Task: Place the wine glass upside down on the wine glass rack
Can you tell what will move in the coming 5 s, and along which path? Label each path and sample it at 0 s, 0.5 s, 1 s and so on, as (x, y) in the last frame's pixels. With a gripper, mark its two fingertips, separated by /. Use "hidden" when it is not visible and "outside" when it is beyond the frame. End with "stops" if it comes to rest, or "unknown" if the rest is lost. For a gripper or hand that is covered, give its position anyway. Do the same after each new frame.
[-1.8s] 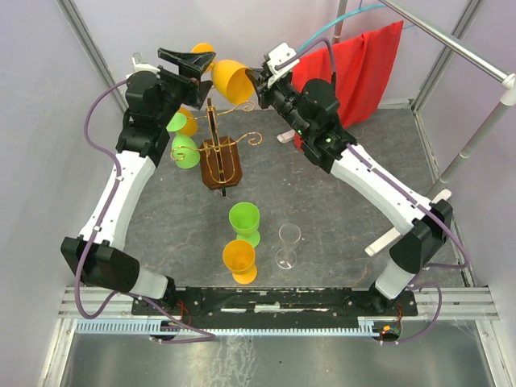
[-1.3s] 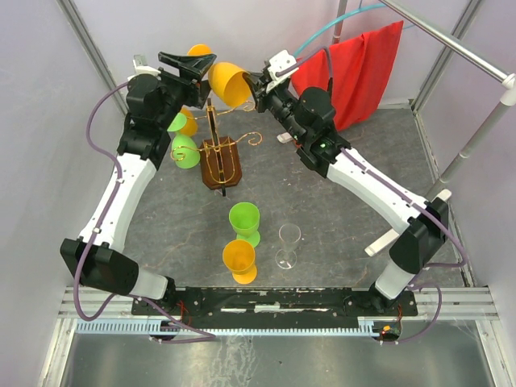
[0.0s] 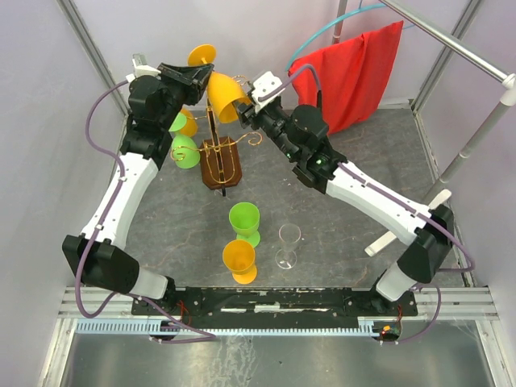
orange plastic wine glass: (221, 88) (201, 94) (174, 124) (173, 158) (186, 182) (189, 180) (189, 173) (193, 172) (195, 170) (189, 172) (184, 175)
robot's left gripper: (210, 68)/(210, 65) (189, 68)/(190, 67) (145, 86)/(149, 86) (176, 143)/(179, 143) (184, 161)/(187, 162) (181, 166)/(183, 166) (180, 159)/(183, 159) (185, 159)/(187, 159) (189, 155)/(191, 155) (181, 152)/(183, 152) (172, 157)/(175, 156)
robot's right gripper: (230, 96)/(247, 82) (263, 107)/(294, 88) (283, 116)/(314, 99) (289, 119)/(319, 103) stops

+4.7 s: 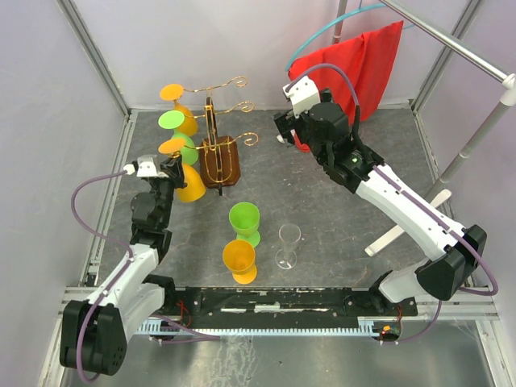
green plastic wine glass: (245, 223) (245, 223) (245, 223) (245, 223) (245, 223) (245, 223) (245, 223) (245, 223) (249, 223) (254, 209) (265, 161)
robot's left gripper: (175, 154)/(178, 154) (174, 159)/(177, 159) (181, 160)/(187, 160) (179, 173)/(196, 175) (186, 171)/(203, 177) (221, 188)/(233, 198) (232, 198)/(243, 208) (237, 200)/(245, 208) (245, 206)/(245, 206) (250, 189)/(250, 189) (255, 134)/(255, 134)
robot's right gripper: (287, 122)/(317, 107) (287, 122)/(316, 107) (284, 125)/(313, 110) (284, 130)/(312, 117) (286, 143)/(314, 134) (288, 141)/(318, 132) (292, 139)/(322, 131) (293, 138)/(323, 129) (296, 135)/(326, 127) (309, 129)/(340, 123) (314, 112)/(345, 113)

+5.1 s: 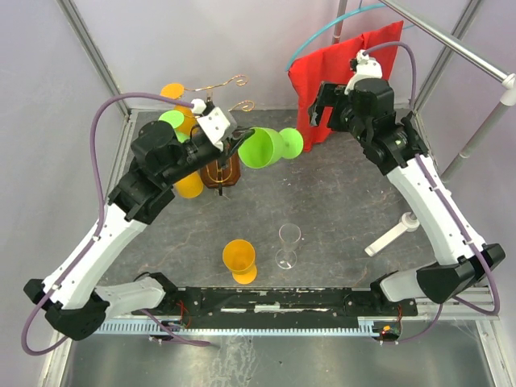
green plastic wine glass: (268, 147) (276, 112) (271, 103) (271, 102) (278, 103) (280, 99) (276, 95) (287, 100) (293, 119) (281, 121) (270, 115)
robot's left gripper: (254, 129)/(254, 129) (260, 104)/(260, 104) (252, 100)/(252, 100) (253, 99)/(253, 99) (262, 102)/(262, 102) (264, 102)/(264, 102) (256, 101)/(276, 117) (239, 108)/(267, 128) (215, 74)/(250, 88) (196, 55)/(233, 64) (184, 57)/(219, 63)
robot's right gripper: (311, 109)/(341, 111) (303, 76)/(321, 90) (294, 74)/(299, 95) (289, 71)/(290, 93) (285, 74)/(286, 92) (283, 81)/(283, 84) (280, 74)/(280, 74) (292, 73)/(292, 73) (294, 104)/(294, 104) (276, 103)/(276, 103) (263, 98)/(263, 98)

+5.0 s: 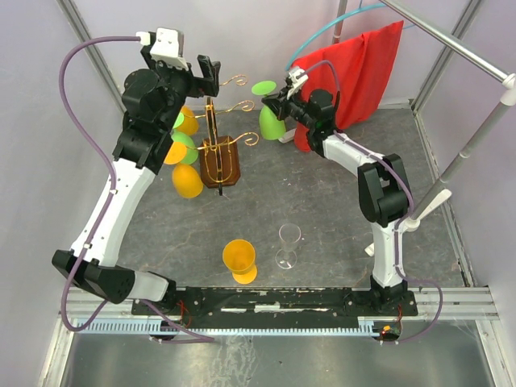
orange plastic wine glass: (183, 172) (183, 172) (183, 172) (182, 172) (181, 171) (177, 168) stops
green plastic wine glass: (270, 115) (261, 107) (251, 105) (243, 104) (243, 103) (250, 105) (255, 107) (252, 109) stops
robot's left gripper: (185, 57)/(219, 62) (182, 66)/(216, 71) (179, 69)/(212, 74) (173, 68)/(207, 72) (168, 68)/(202, 72) (168, 69)/(201, 72) (168, 70)/(201, 74) (170, 78)/(203, 81) (171, 80)/(204, 83) (192, 85)/(221, 96) (255, 128)/(272, 152)
robot's right gripper: (264, 99)/(264, 99) (255, 92)/(255, 92) (239, 96)/(239, 96) (236, 93)/(236, 93) (237, 89)/(237, 89) (245, 91)/(245, 91) (251, 94)/(251, 94) (244, 98)/(244, 97) (251, 111)/(259, 105) (277, 122)/(288, 116) (318, 130)/(341, 128)

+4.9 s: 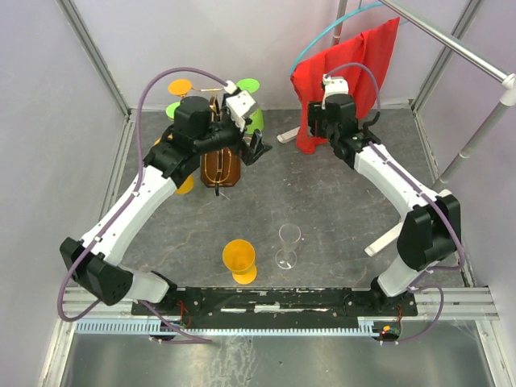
clear wine glass: (288, 245) (288, 245) (288, 245) (286, 244) (285, 236) (284, 194) (275, 112) (293, 112) (292, 93) (288, 87) (285, 85)
robot's left gripper: (252, 122)/(270, 146) (263, 170)/(276, 195) (278, 194)/(288, 220) (283, 209)/(289, 228) (286, 217)/(286, 217) (282, 182)/(282, 182) (251, 111)/(251, 111) (272, 117)/(272, 117) (271, 110)/(271, 110) (264, 103)/(264, 103) (263, 103)/(263, 103)
robot's right gripper: (312, 123)/(333, 121) (334, 147)/(358, 148) (334, 158)/(356, 159) (336, 157)/(358, 158) (336, 157)/(358, 158) (340, 143)/(365, 148) (337, 114)/(358, 125) (315, 83)/(321, 97) (299, 82)/(304, 96) (298, 78)/(303, 89) (297, 65)/(299, 73)

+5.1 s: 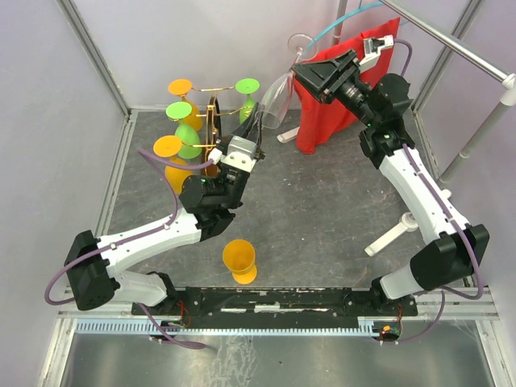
clear wine glass: (285, 85) (281, 88) (282, 85) (289, 88) (298, 115) (279, 131) (258, 134) (248, 137) (243, 138) (248, 137) (253, 137)
robot's left gripper: (263, 103)/(263, 103) (262, 105)/(262, 105) (261, 108)/(267, 111) (245, 116)/(272, 127) (190, 79)/(223, 81) (196, 84)/(227, 87) (195, 92)/(226, 95) (191, 92)/(222, 94) stops
robot's right gripper: (294, 66)/(296, 74) (281, 69)/(282, 74) (284, 65)/(284, 65) (291, 62)/(291, 62) (300, 102)/(300, 102) (276, 121)/(276, 121) (254, 124)/(254, 124) (247, 129)/(247, 129) (243, 129)/(243, 129) (251, 127)/(251, 127) (255, 130)/(255, 130)

